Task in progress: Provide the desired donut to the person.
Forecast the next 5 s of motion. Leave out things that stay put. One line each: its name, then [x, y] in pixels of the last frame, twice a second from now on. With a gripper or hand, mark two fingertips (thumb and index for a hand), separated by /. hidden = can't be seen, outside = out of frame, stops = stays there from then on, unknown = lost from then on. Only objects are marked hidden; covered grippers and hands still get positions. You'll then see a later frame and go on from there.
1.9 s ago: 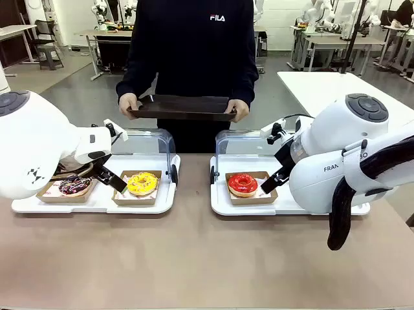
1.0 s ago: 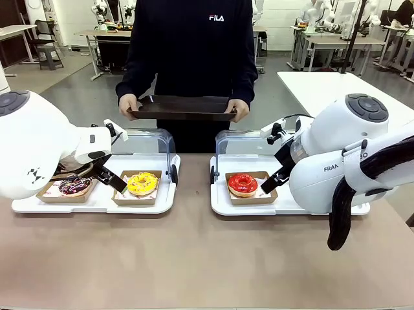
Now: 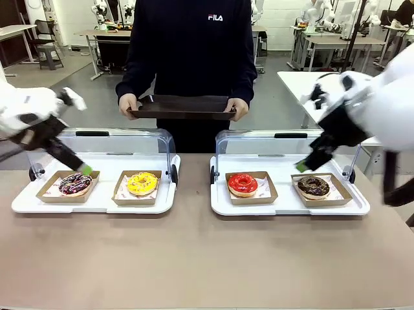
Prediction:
hand on the left: [135, 109]/[131, 118] [135, 109]/[131, 118] [135, 109]/[131, 118] [135, 109]/[131, 118] [137, 109]/[133, 118] [141, 110]/[136, 117] [143, 110]/[138, 116] [139, 111]/[135, 117] [134, 113]/[128, 118] [139, 111]/[133, 123] [144, 109]/[137, 127]
hand on the right: [226, 111]/[234, 119] [226, 110]/[234, 119] [226, 110]/[234, 119] [229, 110]/[235, 119] [230, 112]/[236, 119] [234, 111]/[239, 119] [236, 110]/[242, 118] [233, 111]/[239, 118] [227, 111]/[233, 116] [228, 107]/[233, 113] [228, 102]/[233, 109]
robot's left gripper: [91, 174]/[75, 159] [37, 164]/[30, 146] [23, 156]/[18, 137] [22, 153]/[19, 134] [23, 154]/[21, 134] [21, 154]/[19, 134] stops
robot's right gripper: [311, 150]/[297, 170] [347, 142]/[342, 164] [354, 132]/[349, 152] [353, 126]/[349, 146] [356, 124]/[352, 144] [356, 124]/[352, 145] [358, 123]/[354, 143] stops

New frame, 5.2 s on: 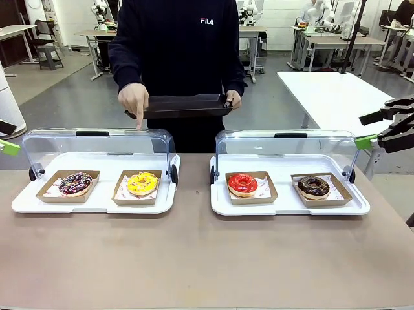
dark serving tray: [179, 107] [176, 106] [182, 107] [187, 108] stops
hand on the right: [228, 101]/[233, 108] [227, 100]/[231, 108] [233, 101]/[238, 108] [238, 101]/[243, 109] stops
robot's left gripper: [19, 152]/[16, 133] [19, 152]/[16, 133] [19, 152]/[16, 133] [19, 152]/[16, 133] [40, 156]/[40, 133] [92, 197]/[100, 170] [110, 203]/[118, 180] [114, 201]/[120, 179] [117, 208]/[123, 187] [121, 205]/[125, 191] [121, 201]/[122, 198]

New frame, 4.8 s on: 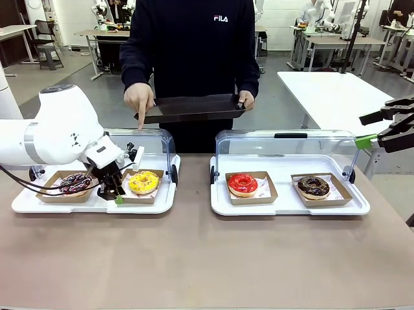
yellow donut in cardboard box: [140, 186] [139, 183] [128, 175] [117, 167] [105, 151] [94, 133] [94, 133] [93, 132] [95, 129] [106, 116] [131, 105]
hand on the left: [151, 107]/[140, 129] [151, 107]/[140, 129] [146, 106]/[139, 123] [141, 105]/[137, 116] [139, 105]/[136, 114] [138, 104]/[135, 113] [132, 105]/[128, 113] [126, 106]/[121, 113] [121, 106]/[115, 113] stops
hand on the right: [241, 101]/[246, 109] [241, 101]/[246, 109] [241, 103]/[246, 110] [242, 104]/[246, 110] [241, 104]/[246, 110] [241, 105]/[246, 110] [244, 105]/[249, 112] [247, 105]/[252, 113] [250, 106]/[255, 115] stops
robot's left gripper: [122, 200]/[122, 198] [122, 200]/[122, 200] [120, 194]/[120, 194] [96, 193]/[96, 193] [67, 155]/[68, 154] [65, 154]/[66, 154] [65, 154]/[65, 153] [64, 153]/[65, 153] [64, 153]/[65, 153] [65, 152]/[66, 151] [115, 117]/[115, 117]

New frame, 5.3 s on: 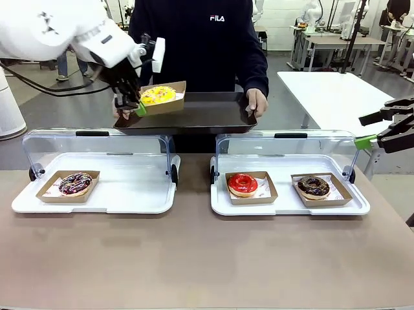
yellow donut in cardboard box: [160, 99] [161, 107] [161, 110] [161, 112] [160, 111] [159, 110] [159, 107] [161, 107] [164, 108] stops
hand on the left: [124, 108]/[116, 117] [123, 108]/[118, 118] [124, 109]/[119, 119] [124, 109]/[119, 119] [124, 109]/[118, 118] [124, 107]/[118, 117] [124, 105]/[119, 114] [127, 105]/[123, 113] [133, 106]/[129, 114] [136, 107]/[133, 114] [136, 106]/[133, 114]
hand on the right: [252, 108]/[257, 116] [254, 108]/[259, 117] [255, 109]/[260, 118] [255, 110]/[260, 118] [255, 110]/[260, 118] [253, 109]/[258, 116] [251, 106]/[256, 112] [248, 106]/[252, 112] [244, 107]/[248, 114] stops
robot's left gripper: [143, 113]/[143, 113] [146, 120]/[146, 119] [144, 123]/[146, 114] [143, 123]/[147, 107] [136, 121]/[141, 100] [125, 123]/[132, 104] [72, 146]/[82, 121] [41, 147]/[45, 122] [39, 158]/[45, 136] [40, 162]/[46, 142] [38, 166]/[43, 150]

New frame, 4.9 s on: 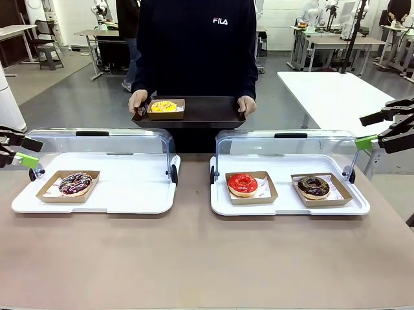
yellow donut in cardboard box: [166, 109] [166, 109] [168, 109] [164, 108] [154, 108] [155, 107] [161, 108] stops
dark serving tray: [190, 112] [190, 112] [191, 112] [188, 111] [177, 110] [178, 110] [184, 110] [186, 110] stops
hand on the left: [136, 107]/[133, 114] [136, 106]/[133, 114] [136, 104]/[133, 113] [89, 112]/[73, 127] [88, 110]/[73, 128] [88, 111]/[73, 128] [91, 112]/[73, 128] stops
hand on the right: [242, 110]/[246, 116] [243, 110]/[247, 116] [243, 110]/[248, 115] [239, 109]/[245, 114] [228, 108]/[233, 113] [230, 108]/[235, 112] [235, 107]/[240, 112] stops
robot's left gripper: [38, 165]/[44, 149] [38, 167]/[42, 153] [37, 169]/[41, 154] [37, 169]/[41, 154] [37, 169]/[41, 154] [37, 169]/[41, 154] [37, 169]/[41, 154] [37, 169]/[41, 154] [1, 180]/[7, 157] outside/[4, 173] outside/[2, 169]

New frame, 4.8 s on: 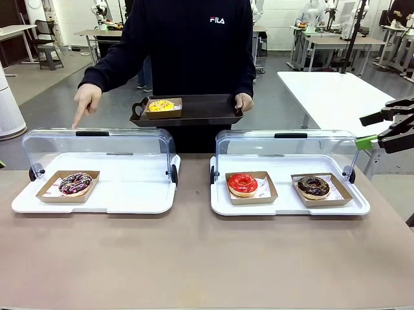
dark sprinkled donut in cardboard box: [70, 186] [70, 186] [70, 186] [70, 186] [70, 186] [73, 185] [73, 182] [70, 182] [53, 176] [19, 158] [3, 143]
hand on the left: [91, 112]/[73, 127] [91, 112]/[73, 127] [92, 112]/[73, 127] [92, 112]/[73, 127] [92, 112]/[73, 127] [92, 112]/[73, 127] [92, 112]/[73, 127] [92, 112]/[73, 127] [108, 104]/[100, 117] [130, 103]/[126, 112] [137, 105]/[132, 113]
robot's left gripper: outside/[2, 171] [3, 195]/[21, 167] [32, 202]/[46, 178] [39, 203]/[51, 180] [45, 197]/[48, 190] [48, 196]/[48, 195] [49, 197]/[50, 197] [48, 198]/[48, 198] [30, 192]/[30, 191] outside outside

